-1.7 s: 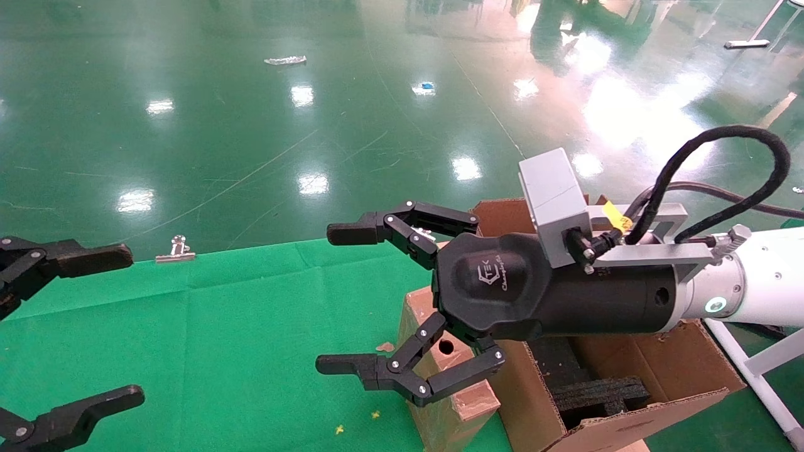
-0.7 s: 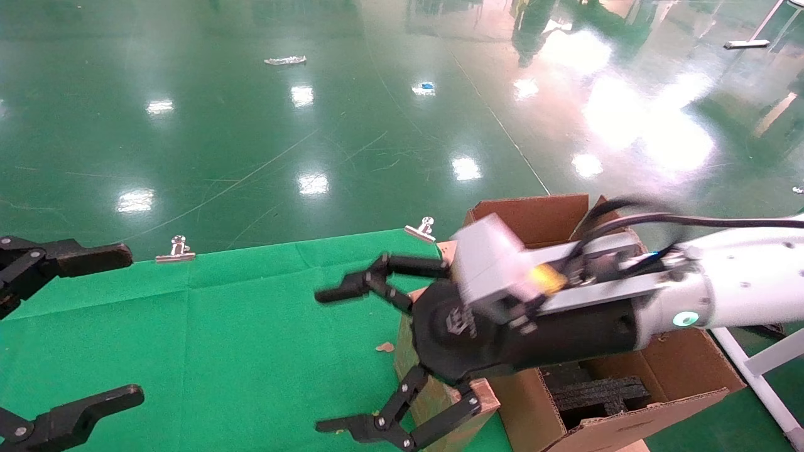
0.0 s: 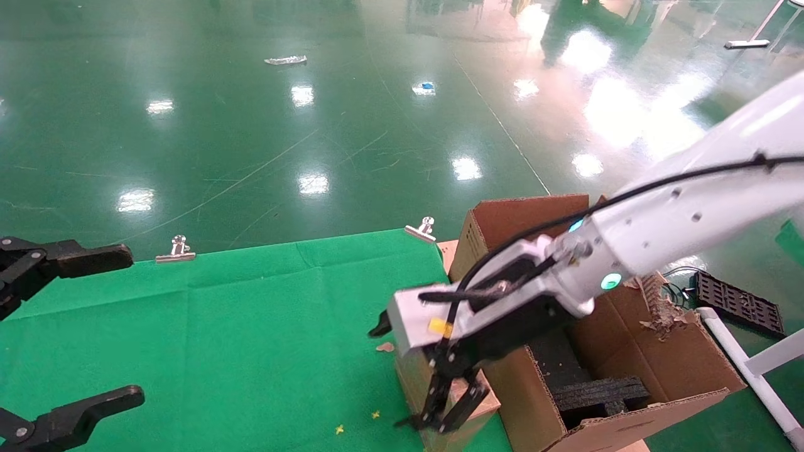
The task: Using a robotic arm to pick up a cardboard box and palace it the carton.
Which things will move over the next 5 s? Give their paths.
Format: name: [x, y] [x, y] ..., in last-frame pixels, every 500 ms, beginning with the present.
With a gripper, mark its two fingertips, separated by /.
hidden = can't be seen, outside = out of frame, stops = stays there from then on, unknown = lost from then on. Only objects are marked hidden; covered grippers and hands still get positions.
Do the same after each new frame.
small brown cardboard box: [442, 370] [442, 370] [442, 370] [442, 370] [442, 370] [443, 370] [449, 371] [469, 358] [545, 282] [622, 207] [624, 254]
robot's left gripper: outside/[28, 317] outside/[28, 317] outside/[28, 317] outside/[28, 317] outside/[28, 317] outside/[28, 317] outside/[33, 319] [57, 422]/[52, 334] [69, 389]/[66, 356] [70, 375]/[69, 368] [69, 381]/[68, 362]
robot's right gripper: [396, 423]/[375, 351] [450, 371]/[426, 307] [482, 385]/[454, 324] [455, 369]/[463, 314] [434, 377]/[460, 336] [439, 390]/[465, 347] [447, 392]/[469, 354] [450, 360]/[463, 341] [500, 198]/[508, 190] [612, 212]/[621, 208] [636, 277]/[646, 274]

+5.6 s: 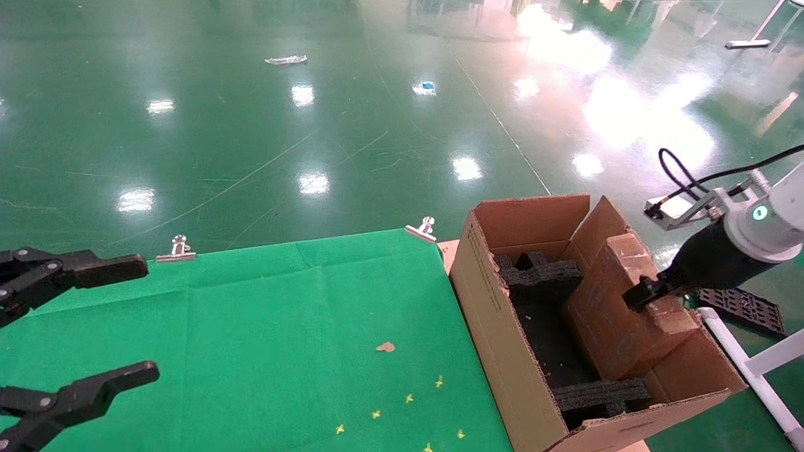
small brown cardboard box: [626, 310] [608, 323] [601, 323] [606, 325] [578, 338] stops
robot's left gripper: [60, 416]/[55, 337] [41, 448]/[36, 321] outside/[28, 317] stops
robot's right gripper: [631, 310]/[640, 308] [608, 326]/[616, 324] [600, 326]/[608, 323] [605, 327]/[618, 322] [595, 305]/[621, 294] [573, 194]/[608, 175] [549, 155]/[586, 129] [466, 199]/[493, 165] [396, 252]/[416, 203] [349, 310]/[360, 238] [335, 368]/[339, 265]

